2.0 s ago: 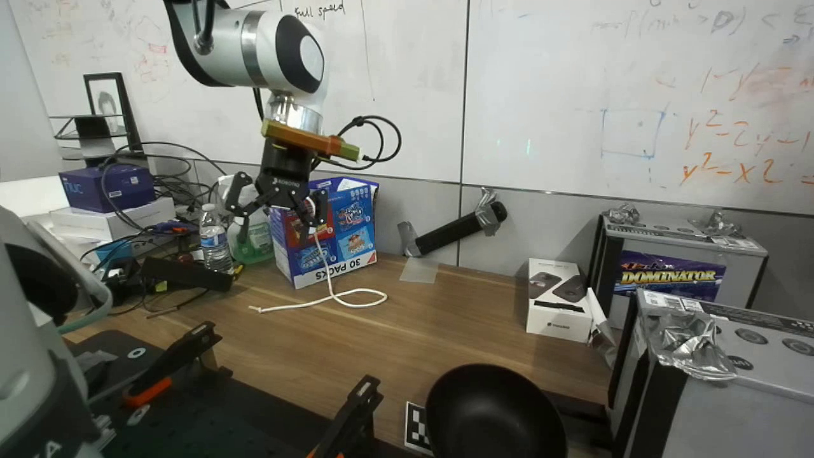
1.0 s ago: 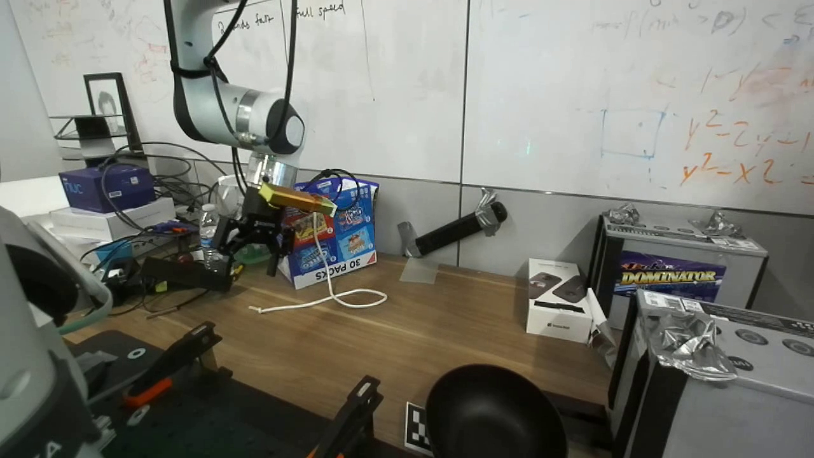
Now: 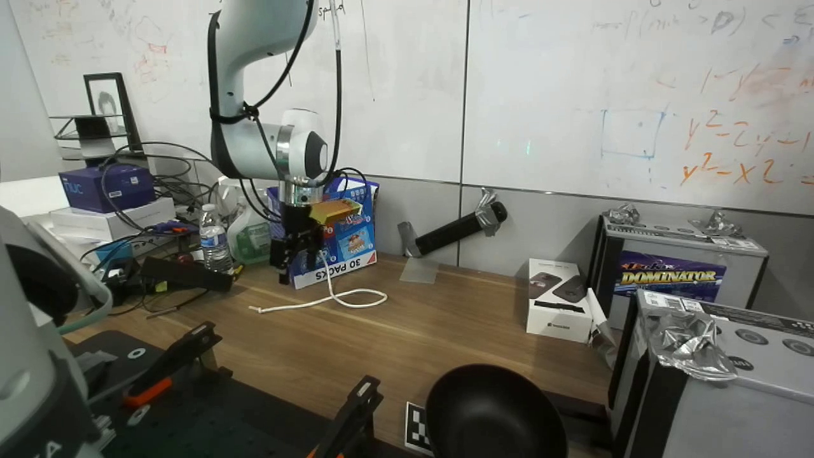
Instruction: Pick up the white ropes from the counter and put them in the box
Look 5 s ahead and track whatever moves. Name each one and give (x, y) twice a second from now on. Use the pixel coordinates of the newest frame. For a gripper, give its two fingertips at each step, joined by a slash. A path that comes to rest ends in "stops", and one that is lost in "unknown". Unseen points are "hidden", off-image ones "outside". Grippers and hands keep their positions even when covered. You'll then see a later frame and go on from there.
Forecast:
gripper: (310, 271)/(286, 284) (336, 273)/(316, 289) (346, 284)/(326, 300) (347, 291)/(327, 306) (347, 291)/(328, 306) (347, 290)/(328, 305) (348, 288)/(329, 304) (348, 288)/(329, 304) (344, 293)/(335, 301) (341, 296)/(340, 296) (332, 280)/(331, 281)

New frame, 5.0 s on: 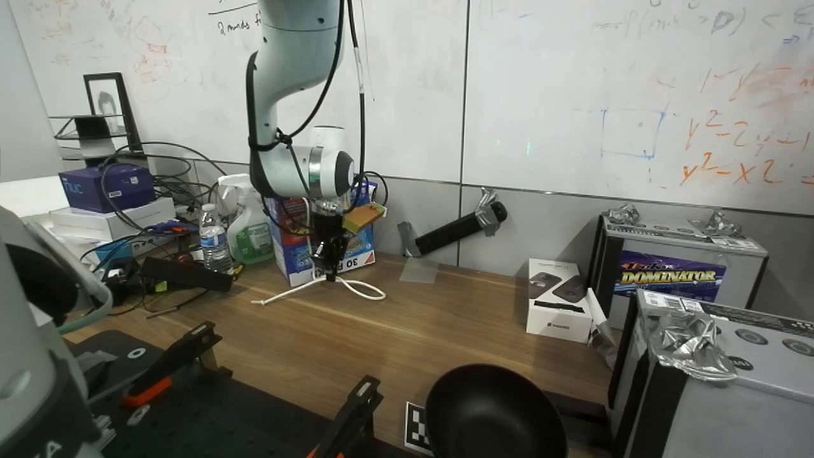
white rope: (324, 275) (315, 234) (306, 192) (293, 157) (289, 162) (288, 168) (288, 174) (287, 180) hidden hidden hidden
gripper: (332, 280)/(331, 281) (308, 227)/(308, 228) (298, 164)/(297, 165) (286, 130)/(284, 131) (279, 138)/(278, 138) (283, 150)/(282, 151) (287, 164)/(286, 164) (280, 168)/(280, 168) (275, 171)/(275, 171) (286, 174)/(278, 175) (316, 164)/(295, 166)

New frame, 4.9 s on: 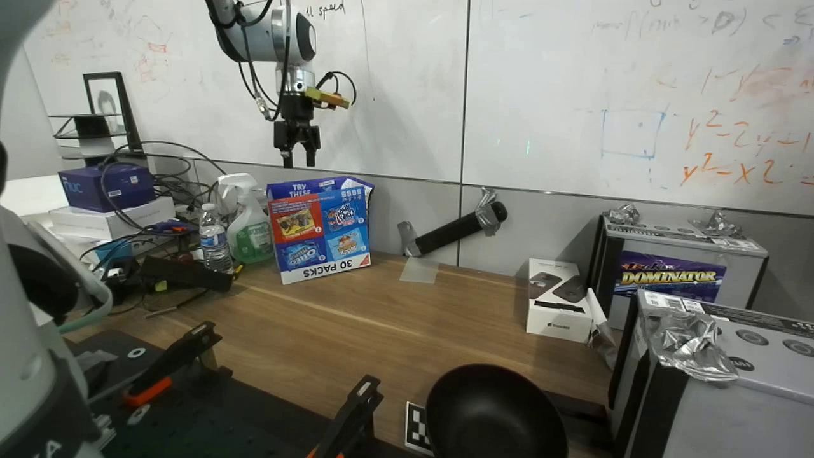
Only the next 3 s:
gripper: (311, 168)/(291, 169) (349, 128)/(318, 129) (369, 94)/(324, 97) (357, 58)/(298, 66) (335, 30)/(273, 36) (342, 39)/(284, 45) (340, 44)/(282, 52)

